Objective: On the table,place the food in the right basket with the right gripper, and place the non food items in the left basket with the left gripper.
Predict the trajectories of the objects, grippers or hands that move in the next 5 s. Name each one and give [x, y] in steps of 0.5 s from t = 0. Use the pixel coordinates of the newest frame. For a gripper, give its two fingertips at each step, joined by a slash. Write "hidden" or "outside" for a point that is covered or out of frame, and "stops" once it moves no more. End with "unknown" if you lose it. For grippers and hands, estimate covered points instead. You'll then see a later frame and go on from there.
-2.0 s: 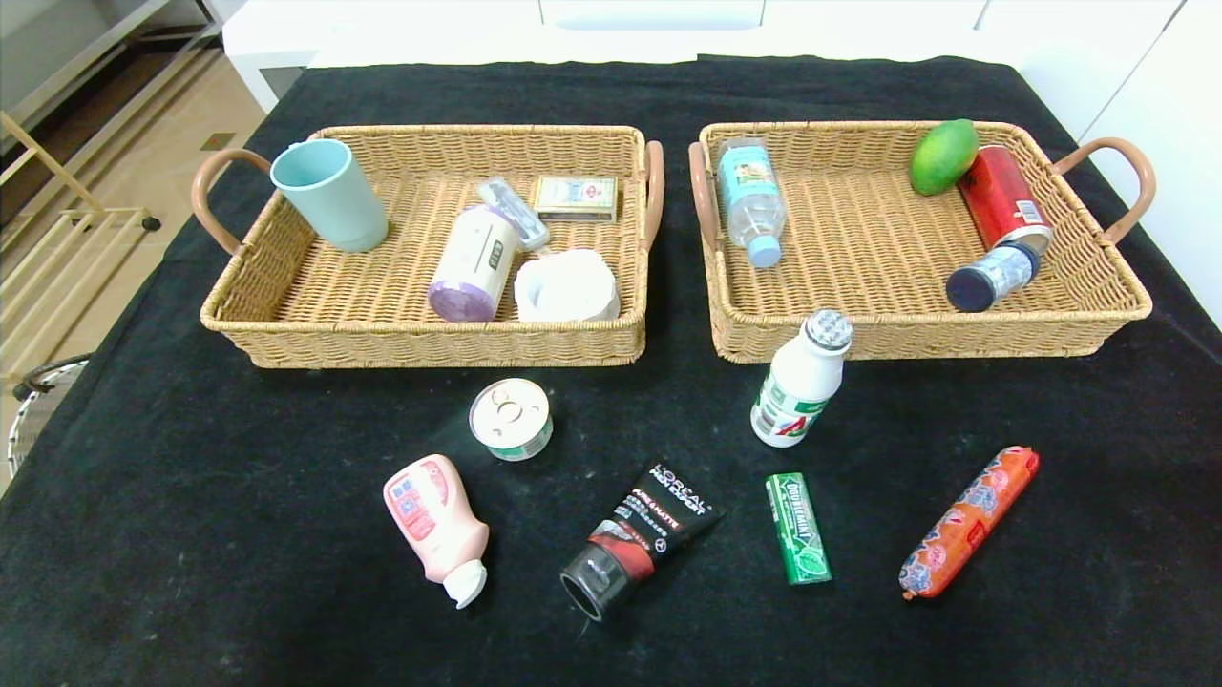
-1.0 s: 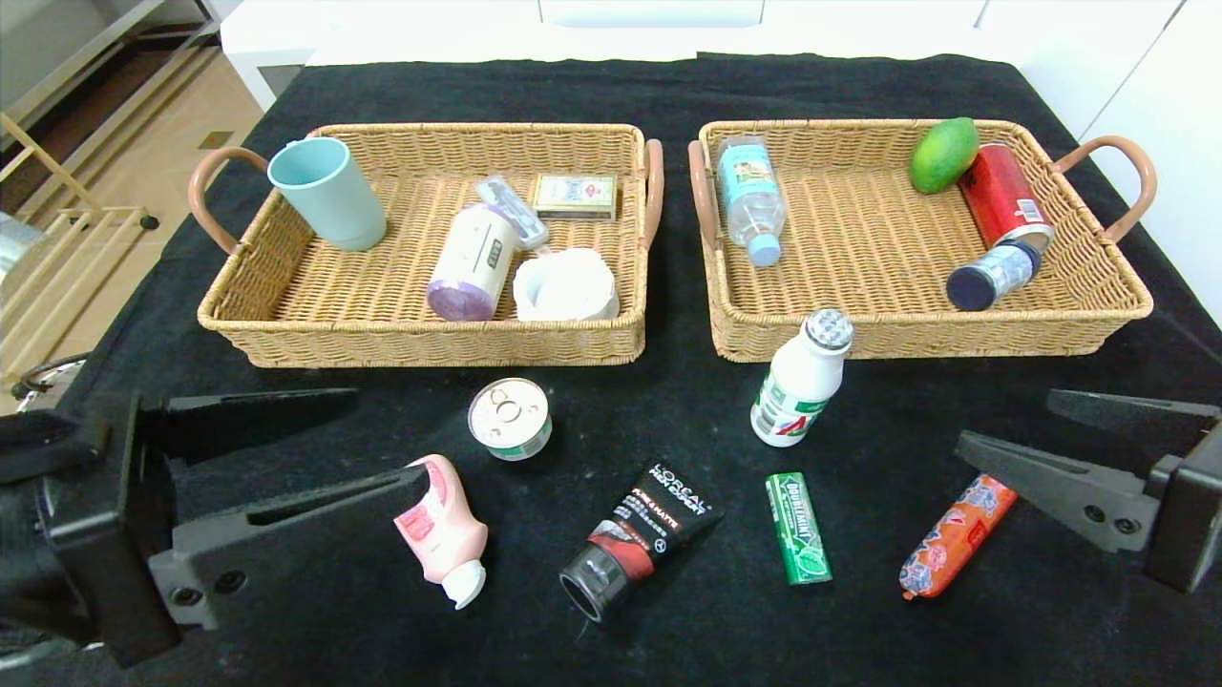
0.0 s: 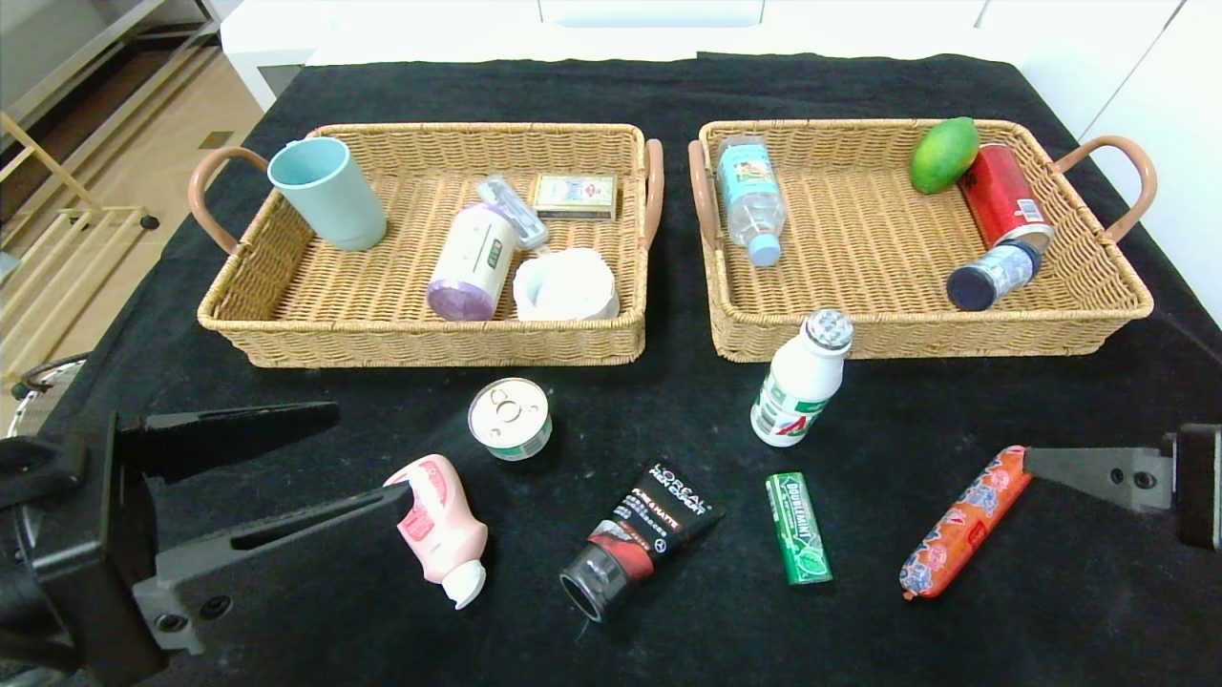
orange wrapped sausage: [970, 521] [970, 521] [970, 521] [970, 521] [970, 521] [972, 527] [972, 529] [999, 508] [1027, 421] [1011, 294] [967, 221]
robot's left gripper: [332, 416]/[395, 498] [325, 412]/[388, 496] [325, 415]/[388, 499] [325, 416]/[388, 504] [319, 417]/[383, 506] [319, 419]/[383, 510] [322, 426]/[387, 523] [322, 426]/[387, 523] [319, 425]/[384, 523] stops
robot's right gripper: [1030, 456]/[1156, 467] [963, 442]/[1089, 487] [929, 471]/[1049, 522] [919, 483]/[1034, 535] [942, 501]/[1006, 530] [958, 516]/[989, 530] [955, 521]/[986, 534] [983, 508]/[1015, 521] [1021, 392]/[1055, 406] [991, 276]/[1022, 290] [958, 210]/[984, 225]

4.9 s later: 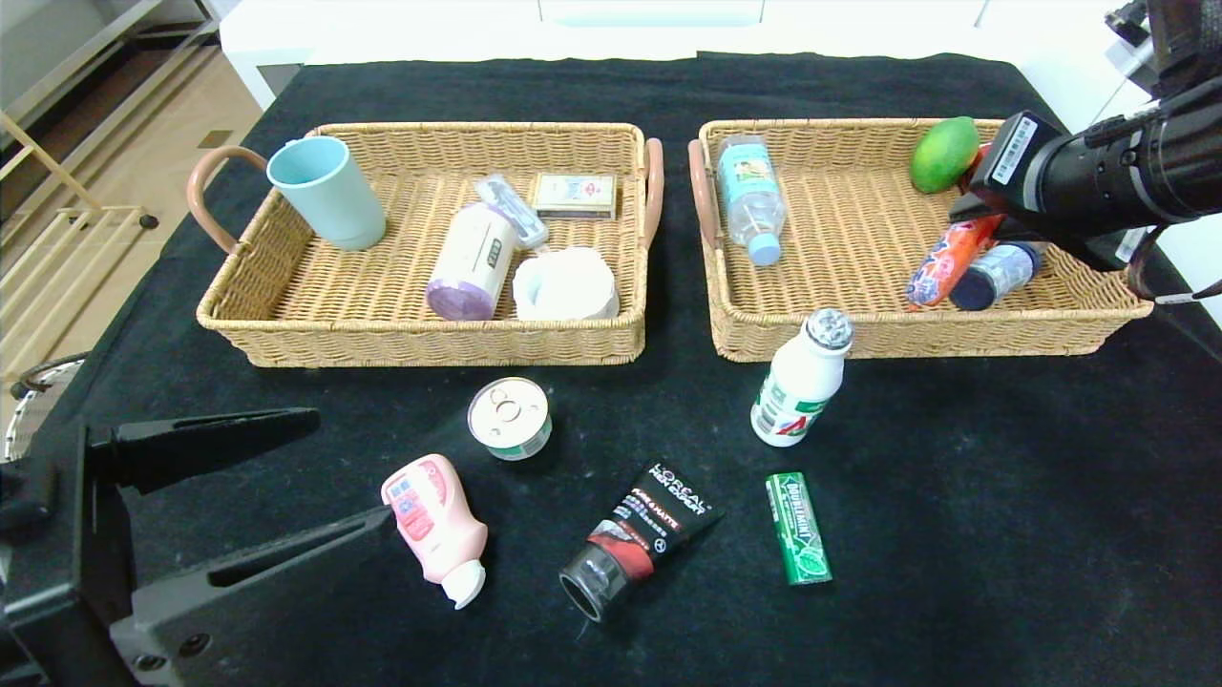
orange wrapped sausage: [968, 223] [964, 208] [960, 201] [954, 204] [882, 227] [809, 211] stops
robot's right gripper: [960, 214]/[986, 230] [951, 196]/[973, 211] [945, 200]/[966, 216] [940, 204]/[961, 218] [921, 195]/[971, 230] [922, 221]/[1004, 261] [956, 338]/[1064, 362] [992, 462]/[1103, 453] [909, 513]/[1015, 478] [814, 474]/[927, 438] [774, 436]/[892, 403]

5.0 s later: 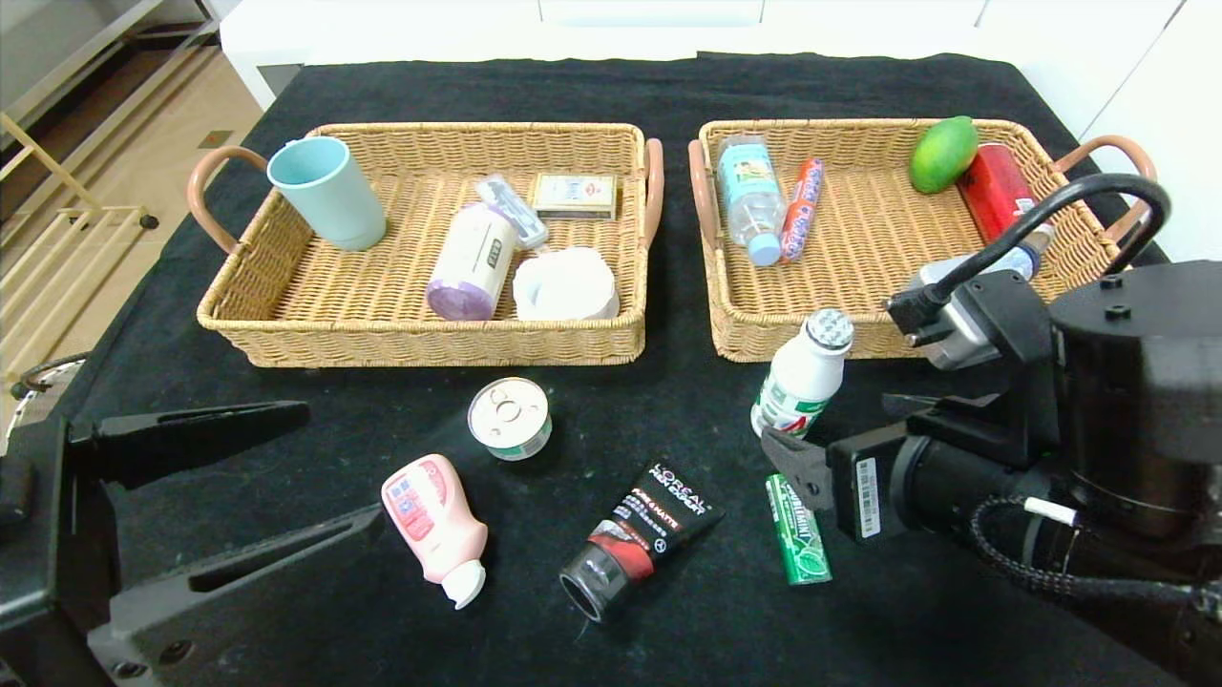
white milk drink bottle: [800, 380] [800, 380] [800, 380] [800, 380] [799, 379] [798, 377] [799, 378] [834, 355] [875, 302] [905, 195] [902, 155]
robot's left gripper: [302, 416]/[366, 522] [298, 414]/[362, 524] [290, 411]/[353, 522] [286, 410]/[349, 522] [285, 409]/[348, 522] [284, 410]/[346, 523] [283, 410]/[345, 525] [287, 412]/[351, 525] [290, 413]/[353, 526] [288, 413]/[352, 525] [275, 406]/[341, 517]
robot's right gripper: [774, 436]/[892, 403] [753, 402]/[870, 379] [751, 380]/[866, 363] [744, 367]/[858, 354] [762, 365]/[832, 357] [769, 365]/[826, 359] [768, 366]/[825, 359] [795, 346]/[856, 337] [834, 292]/[899, 287] [863, 179]/[931, 182] [870, 137]/[933, 142]

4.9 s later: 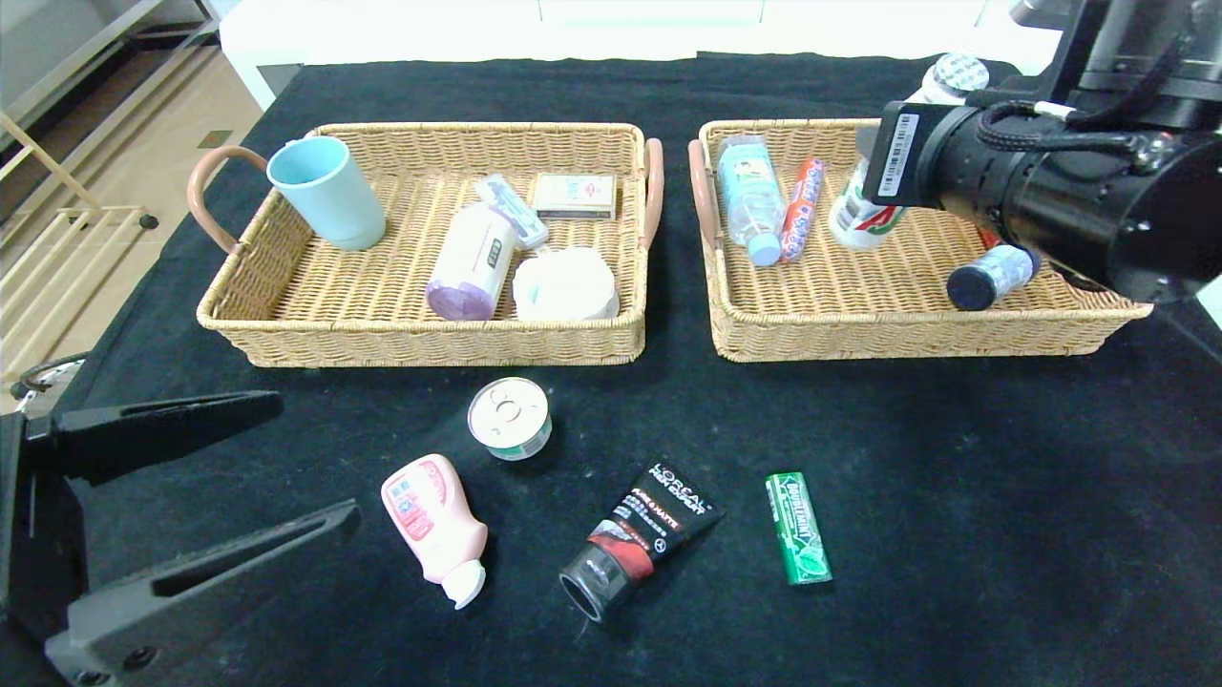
white milk drink bottle: [903, 155] [894, 155] [883, 176] [876, 195] stops
robot's right gripper: [871, 138]/[935, 143] [869, 137]/[925, 142] [858, 163]/[909, 167] [854, 172]/[905, 175] [839, 169]/[918, 175] [825, 186]/[926, 189] [836, 258]/[959, 245] [807, 403]/[933, 374] [745, 481]/[865, 446] [740, 510]/[856, 481] [739, 515]/[855, 493]

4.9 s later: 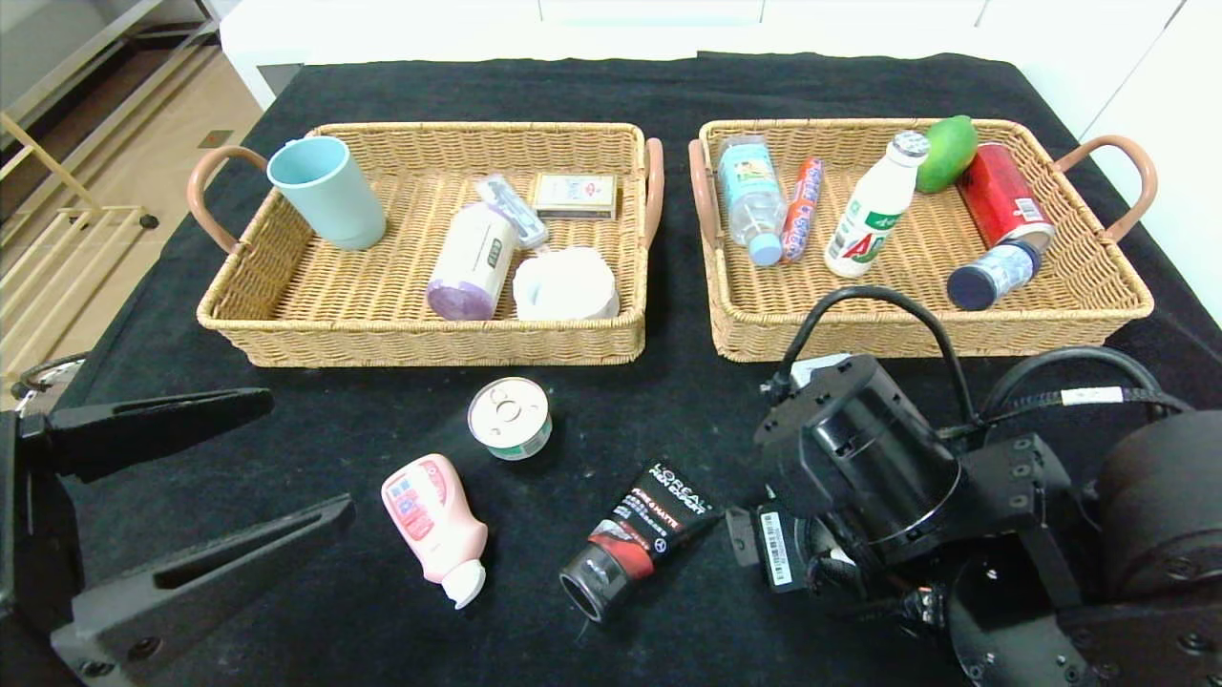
green chewing gum pack: hidden hidden hidden hidden hidden hidden hidden [936, 334] [962, 281] [970, 262] [914, 277]
robot's right gripper: [739, 514]/[855, 493] [745, 520]/[860, 501] [763, 519]/[839, 508] [781, 520]/[815, 514] [779, 522]/[813, 516] [810, 504]/[846, 498] [875, 423]/[913, 420] [915, 323]/[953, 326] [949, 270]/[985, 274] [964, 246]/[999, 251] [939, 240]/[1010, 254]

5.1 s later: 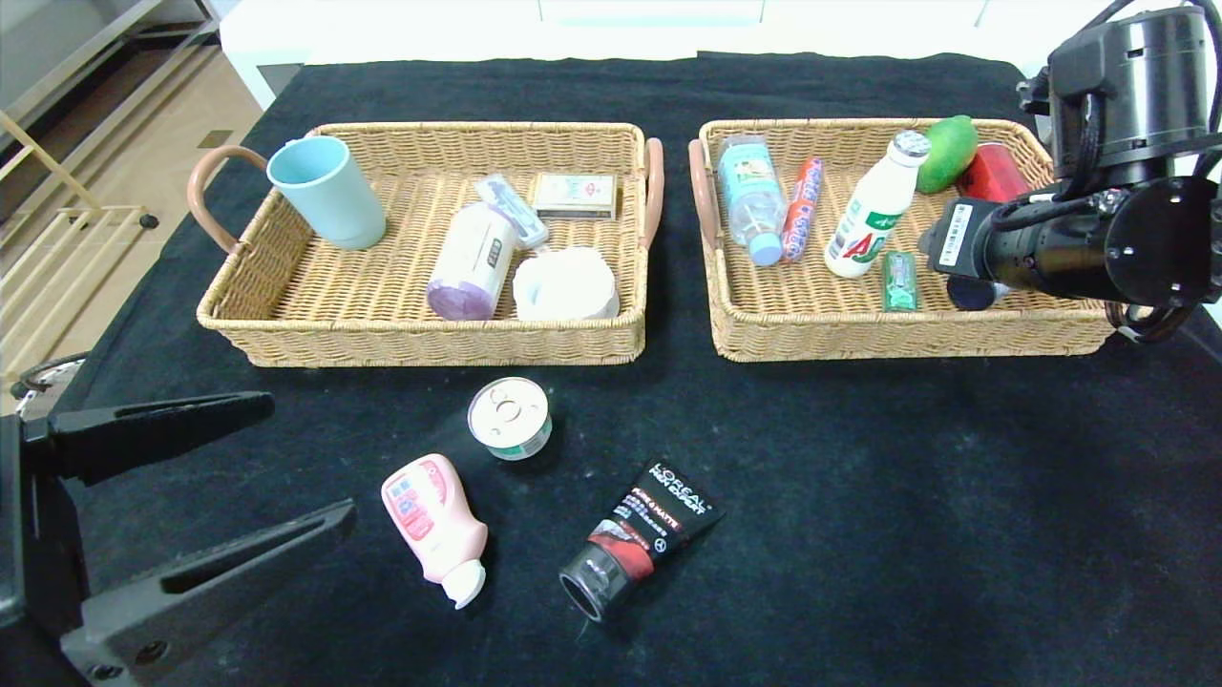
robot's left gripper: [267, 407]/[339, 516] [263, 402]/[338, 507] [270, 408]/[347, 510] [274, 408]/[362, 498] [267, 401]/[357, 491] [258, 446]/[363, 500] [276, 498]/[403, 492] [320, 514]/[447, 487] [342, 529]/[465, 497] [359, 547]/[479, 516] [371, 551]/[478, 524]
robot's right gripper: [932, 242]/[1013, 257] [903, 278]/[1006, 292] [846, 395]/[960, 375] [803, 508]/[899, 431] [837, 536]/[914, 448] [898, 509]/[964, 430] [896, 504]/[964, 430] [896, 502]/[964, 429] [895, 504]/[963, 431] [889, 509]/[958, 435] [886, 513]/[956, 440]

